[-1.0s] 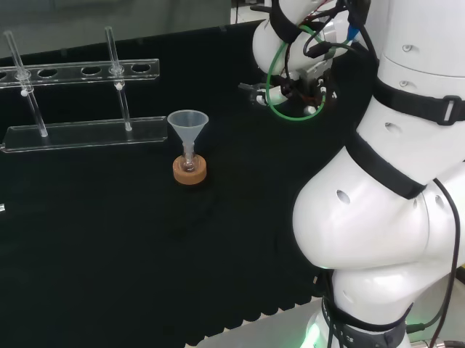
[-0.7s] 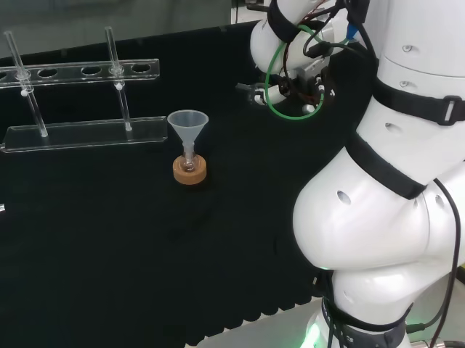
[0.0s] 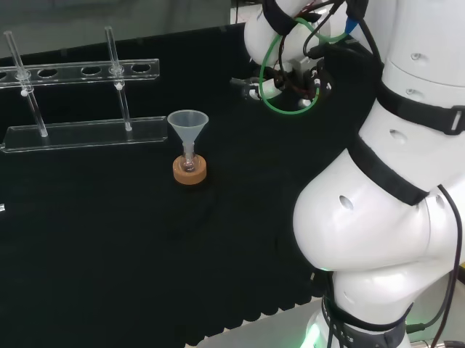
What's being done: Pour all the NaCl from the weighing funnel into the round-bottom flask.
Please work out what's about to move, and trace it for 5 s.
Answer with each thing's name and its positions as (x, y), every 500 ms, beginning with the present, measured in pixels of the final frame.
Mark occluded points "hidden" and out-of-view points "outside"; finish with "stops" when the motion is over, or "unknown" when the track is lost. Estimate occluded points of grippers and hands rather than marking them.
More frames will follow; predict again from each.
glass weighing funnel: (248, 85) (245, 81) (239, 89) (230, 102) (225, 107) (221, 112) (217, 113) (213, 114) (210, 111) (205, 111) (207, 118)
robot's hand: (254, 87) (253, 83) (248, 91) (240, 102) (233, 105) (229, 109) (224, 111) (225, 111) (222, 105) (214, 101) (219, 111)

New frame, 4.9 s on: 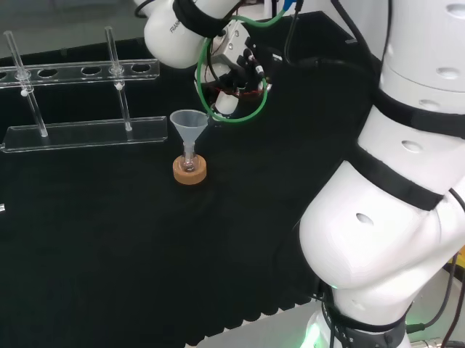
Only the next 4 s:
glass weighing funnel: (207, 118) (207, 118) (203, 112) (199, 102) (202, 105) (196, 114) (194, 115) (205, 77) (224, 41)
robot's hand: (218, 109) (218, 109) (212, 101) (204, 78) (212, 81) (200, 92) (196, 94) (209, 64) (237, 32)

